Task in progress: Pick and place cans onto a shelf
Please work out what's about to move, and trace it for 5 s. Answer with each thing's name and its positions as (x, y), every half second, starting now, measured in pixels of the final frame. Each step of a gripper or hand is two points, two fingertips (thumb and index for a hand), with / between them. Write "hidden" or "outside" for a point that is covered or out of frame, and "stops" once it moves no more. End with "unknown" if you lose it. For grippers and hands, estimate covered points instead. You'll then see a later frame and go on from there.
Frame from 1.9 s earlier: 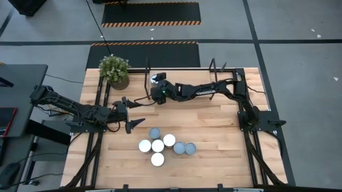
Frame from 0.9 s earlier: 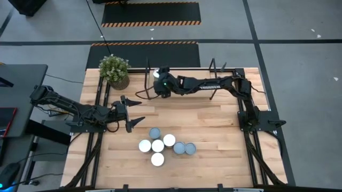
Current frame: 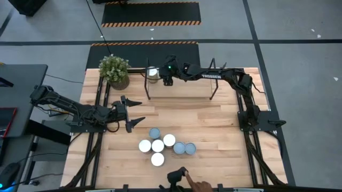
hand on the right: (188, 188)/(185, 172) (194, 191)/(196, 185) outside outside (179, 191)/(173, 178) (177, 188)/(170, 172) (181, 185)/(175, 169) (185, 184)/(180, 168) (187, 182)/(182, 167) (190, 181)/(185, 166) (192, 179)/(186, 166)
robot's left gripper: (142, 103)/(145, 117) (136, 94)/(144, 106) (126, 88)/(137, 96) (123, 85)/(133, 94) (126, 87)/(136, 97) (126, 90)/(135, 101) (127, 91)/(136, 102) (127, 92)/(137, 102) (129, 83)/(137, 94) (134, 72)/(140, 84) (139, 71)/(142, 80)
robot's right gripper: (162, 74)/(164, 61) (170, 79)/(172, 66) (171, 83)/(174, 70) (167, 82)/(168, 68) (159, 78)/(160, 65) (151, 77)/(152, 64) (155, 76)/(157, 65) (159, 80)/(160, 68) (162, 80)/(163, 68) (163, 77)/(164, 66) (166, 77)/(167, 66)

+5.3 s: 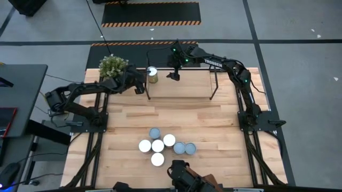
hand on the right: (191, 179)/(186, 166) (191, 180)/(185, 167) (190, 180)/(185, 167) (190, 180)/(185, 168) (192, 181)/(187, 169) (193, 182)/(189, 170) (193, 186)/(189, 175) (192, 191)/(192, 184) outside outside outside
robot's left gripper: (142, 72)/(144, 78) (144, 71)/(145, 74) (145, 69)/(146, 72) (144, 68)/(147, 75) (144, 68)/(148, 75) (142, 69)/(147, 76) (135, 69)/(140, 74) (141, 85)/(143, 90) (141, 102)/(144, 111) (141, 122)/(143, 131) (138, 136)/(140, 145)
robot's right gripper: (166, 77)/(167, 66) (165, 77)/(165, 66) (166, 78)/(166, 67) (166, 78)/(166, 67) (167, 79)/(167, 68) (168, 78)/(168, 67) (167, 80)/(167, 69) (168, 76)/(168, 64) (172, 90)/(171, 76) (171, 102)/(171, 88) (171, 111)/(170, 97)

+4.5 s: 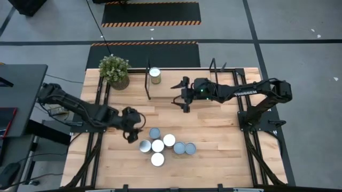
tall can with silver lid: (145, 146) (145, 146) (145, 146) (145, 146) (149, 144) (152, 142) (155, 140) stops
tall can with silver lid: (158, 146) (158, 146) (158, 146) (158, 146) (160, 147) (162, 147) (164, 148) stops
robot's left gripper: (141, 122)/(143, 131) (138, 136)/(140, 145) (132, 150)/(138, 160) (138, 144)/(144, 154) (145, 141)/(151, 150) (148, 136)/(154, 146) (151, 136)/(156, 146) (148, 140)/(152, 151) (143, 159)/(146, 170) (143, 166)/(146, 177) (145, 157)/(151, 170)
robot's right gripper: (171, 102)/(171, 88) (171, 111)/(170, 97) (172, 112)/(171, 98) (172, 114)/(171, 100) (172, 115)/(170, 101) (172, 117)/(170, 103) (174, 121)/(171, 107) stops

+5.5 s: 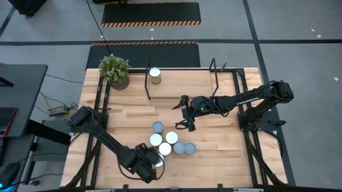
tall can with silver lid: (157, 160) (157, 159) (157, 157) (159, 138) (165, 100) (166, 88) stops
robot's left gripper: (150, 155)/(156, 169) (156, 153)/(160, 168) (156, 157)/(159, 168) (154, 133)/(159, 145) (166, 94)/(170, 105) (168, 77)/(173, 85) (167, 82)/(173, 89) (169, 85)/(174, 94) (169, 84)/(174, 93) (170, 80)/(175, 89) (172, 77)/(177, 86)
robot's right gripper: (175, 124)/(172, 110) (175, 124)/(172, 110) (175, 124)/(172, 110) (178, 122)/(176, 108) (185, 115)/(184, 101) stops

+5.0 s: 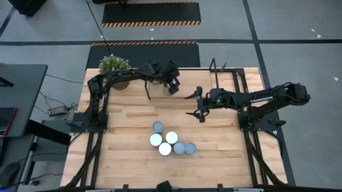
tall can with silver lid: (168, 87) (168, 87) (168, 87) (168, 87) (168, 87) (165, 87) (160, 86) (158, 86) (157, 86) stops
robot's left gripper: (172, 77)/(177, 86) (173, 74)/(177, 85) (168, 78)/(171, 89) (162, 80)/(164, 90) (157, 79)/(161, 89) (157, 83)/(161, 94) (155, 86)/(158, 97) (154, 89)/(157, 99) (154, 91)/(157, 101) (154, 91)/(157, 102) (152, 94)/(155, 104)
robot's right gripper: (185, 113)/(184, 99) (185, 111)/(184, 97) (179, 106)/(180, 93) (172, 100)/(173, 88) (173, 97)/(174, 85) (168, 95)/(167, 83) (166, 97)/(164, 85) (166, 97)/(163, 85) (167, 93)/(165, 81) (164, 94)/(162, 82) (170, 95)/(168, 84)

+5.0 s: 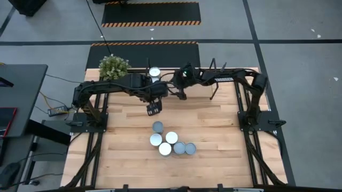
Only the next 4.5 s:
tall can with silver lid: (156, 140) (156, 140) (156, 140) (156, 140) (156, 140) (156, 140) (156, 140) (155, 140) (155, 135) (164, 122)
robot's left gripper: (152, 94)/(155, 104) (149, 105)/(152, 116) (150, 119)/(151, 131) (149, 127)/(149, 138) (146, 129)/(146, 140) (148, 136)/(150, 147) (155, 134)/(158, 149) (156, 135)/(159, 146) (152, 128)/(154, 140) (163, 115)/(164, 127)
robot's right gripper: (170, 95)/(168, 84) (175, 101)/(173, 89) (181, 113)/(180, 99) (176, 130)/(174, 116) (171, 139)/(167, 124) (170, 137)/(167, 123) (171, 137)/(168, 123) (173, 136)/(169, 122) (173, 128)/(169, 114) (172, 127)/(169, 112)

